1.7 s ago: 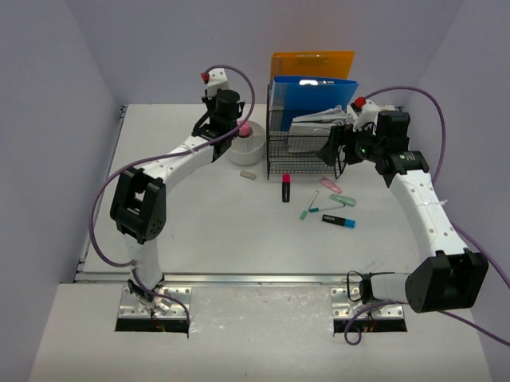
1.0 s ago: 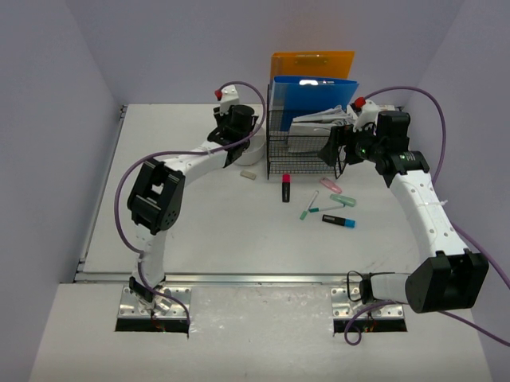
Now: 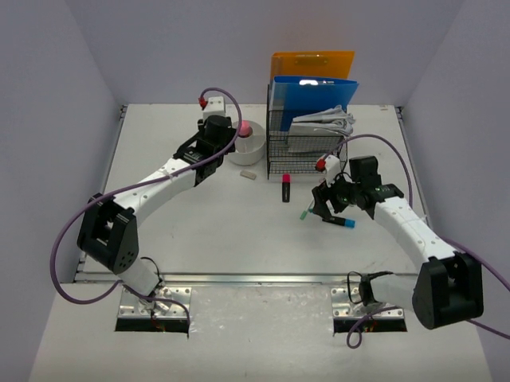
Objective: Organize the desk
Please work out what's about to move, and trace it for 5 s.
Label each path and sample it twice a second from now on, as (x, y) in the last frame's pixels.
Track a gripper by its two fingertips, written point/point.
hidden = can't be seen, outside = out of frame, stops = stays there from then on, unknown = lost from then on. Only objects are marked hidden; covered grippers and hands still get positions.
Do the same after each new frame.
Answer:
white pen with teal cap: (327, 208) (327, 208) (327, 208) (327, 208) (327, 208) (326, 206) (306, 178) (258, 131) (234, 137) (229, 142) (229, 142)
robot's left gripper: (217, 138)/(227, 138) (231, 144)/(240, 146) (230, 146)/(240, 147) (213, 140)/(224, 140) (204, 138)/(215, 137) (200, 137)/(210, 136) (187, 136)/(214, 133) (167, 147)/(189, 137) (166, 152)/(188, 142) stops
robot's right gripper: (313, 210)/(326, 198) (316, 192)/(317, 183) (321, 203)/(320, 194) (319, 209)/(318, 201) (313, 217)/(312, 209) (311, 216)/(311, 216) (290, 162)/(290, 162) (243, 108)/(243, 108) (223, 119)/(223, 119) (222, 125)/(224, 121) (229, 146)/(231, 132)

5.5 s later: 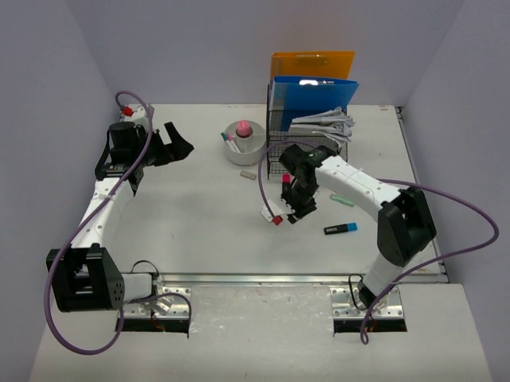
white pen with light green cap: (308, 205) (308, 205) hidden hidden hidden (231, 133) (232, 140) (231, 137) hidden (226, 128) (226, 128)
robot's left gripper: (169, 152)/(191, 149) (167, 151)/(190, 149) (164, 153)/(187, 149) (163, 153)/(186, 149) (163, 153)/(186, 148) (163, 154)/(186, 149) (164, 156)/(186, 151) (163, 157)/(184, 151) (163, 158)/(185, 151) (162, 156)/(184, 150) (157, 153)/(180, 146)
robot's right gripper: (299, 218)/(292, 210) (304, 214)/(296, 207) (304, 215)/(302, 214) (233, 176)/(233, 176) (217, 124)/(217, 124) (225, 124)/(225, 124) (227, 136)/(227, 136) (224, 131)/(226, 129) (222, 135)/(229, 127) (222, 131)/(228, 123) (291, 171)/(298, 168)

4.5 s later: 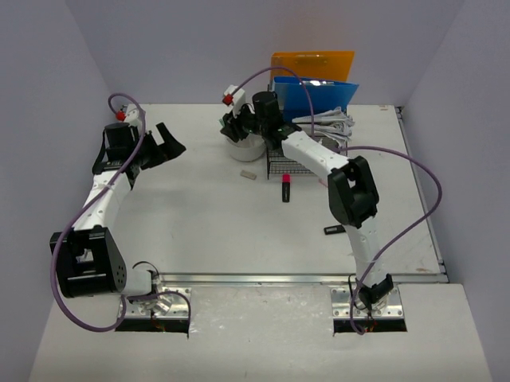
black highlighter with pink cap: (286, 188) (286, 188) (286, 188) (286, 188) (284, 188) hidden (284, 189) (285, 198) (278, 199) (260, 190) (243, 180)
robot's left gripper: (162, 156)/(184, 150) (157, 153)/(180, 146) (157, 155)/(179, 148) (156, 155)/(179, 148) (155, 158)/(178, 150) (156, 157)/(179, 150) (156, 157)/(179, 150) (155, 157)/(178, 150) (169, 163)/(190, 160) (213, 167)/(229, 169) (232, 170)/(237, 171)
robot's right gripper: (221, 130)/(227, 123) (288, 166)/(295, 163) (289, 183)/(293, 182) (283, 192)/(294, 191) (284, 195)/(285, 195) (284, 224)/(299, 220) (277, 200)/(292, 199) (283, 196)/(287, 197) (286, 219)/(290, 218) (253, 190)/(256, 187) (243, 183)/(246, 180)

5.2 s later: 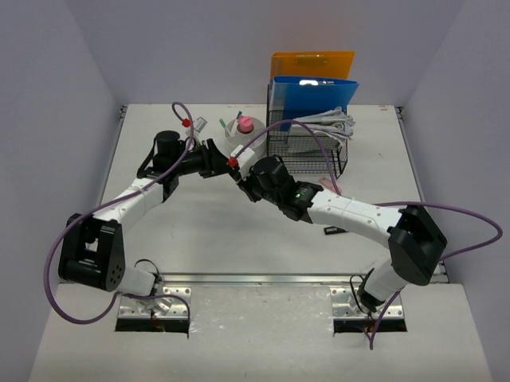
black highlighter with pink cap: (237, 177) (233, 158) (228, 138) (232, 134) (236, 139) stops
black highlighter with blue cap: (340, 228) (340, 228) (340, 228) (340, 228) (340, 228) (340, 228) (342, 232) (312, 217) (296, 215) (296, 223) (296, 226)
robot's left gripper: (235, 169)/(238, 169) (232, 146)/(234, 146) (226, 121)/(228, 121) (233, 123)/(235, 123) (231, 122)/(244, 122) (224, 111)/(240, 113) (212, 123)/(231, 129) (213, 143)/(226, 163) (282, 223)/(276, 235) (295, 234)/(287, 243) (302, 232)/(294, 241)
robot's right gripper: (241, 184)/(244, 181) (251, 183)/(271, 167) (308, 197)/(331, 190) (324, 219)/(338, 208) (327, 232)/(330, 219) (334, 241)/(332, 228) (336, 237)/(334, 233) (301, 201)/(302, 198) (289, 210)/(291, 212) (290, 217)/(293, 220) (291, 219)/(294, 223)

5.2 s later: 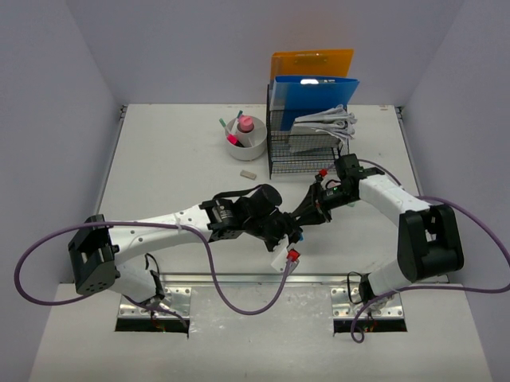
white pen with pink cap: (236, 127) (236, 127) (236, 127) (236, 127) (236, 127) (236, 127) (240, 124) (250, 124) stops
white pen with teal cap: (236, 123) (236, 123) (236, 123) (236, 123) (236, 123) (236, 123) (239, 121) (251, 122) stops
white pen with light green cap: (226, 128) (226, 128) (226, 128) (226, 128) (226, 128) hidden hidden (240, 117) stops
black highlighter with pink cap: (237, 142) (237, 142) (237, 142) (237, 142) (237, 142) (237, 142) hidden (235, 127) hidden (235, 127) (235, 127)
black highlighter with blue cap: (296, 227) (289, 227) (258, 182) (220, 131) (224, 132) (233, 135) (234, 138) (230, 133) stops
robot's left gripper: (302, 234)/(297, 239) (303, 235)/(301, 237) (243, 147)/(245, 149) (216, 114)/(218, 114) (219, 121)/(221, 120) (231, 125)/(233, 125) (232, 129)/(234, 129) (225, 125)/(227, 124) (225, 122)/(238, 122) (210, 102)/(227, 103) (197, 110)/(216, 115)
robot's right gripper: (291, 220)/(293, 223) (284, 204)/(295, 222) (303, 171)/(323, 162) (323, 194)/(347, 181) (328, 190)/(352, 175) (328, 191)/(352, 177) (328, 192)/(351, 178) (327, 194)/(351, 180) (327, 195)/(350, 181) (333, 205)/(347, 193) (343, 213)/(351, 205)

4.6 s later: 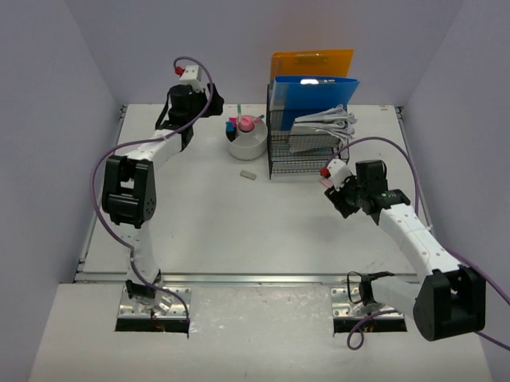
translucent green correction tape: hidden (343, 200) (341, 206) (338, 214) (322, 204) (296, 189) (291, 186) (286, 182) (284, 213) (284, 220) (285, 220)
robot's left gripper: (205, 99)/(222, 100) (197, 117)/(216, 123) (199, 135)/(217, 140) (200, 136)/(218, 142) (229, 154)/(243, 162) (262, 169)/(275, 168) (271, 177)/(282, 176) (279, 180)/(281, 179) (264, 176)/(270, 175) (252, 180)/(262, 184) (237, 174)/(251, 181)
robot's right gripper: (336, 206)/(346, 196) (345, 211)/(354, 202) (338, 209)/(345, 199) (340, 221)/(342, 217) (323, 202)/(325, 198) (293, 195)/(296, 191) (290, 190)/(293, 186) (286, 184)/(288, 182) (286, 190)/(297, 177) (292, 226)/(296, 210) (281, 220)/(278, 203)

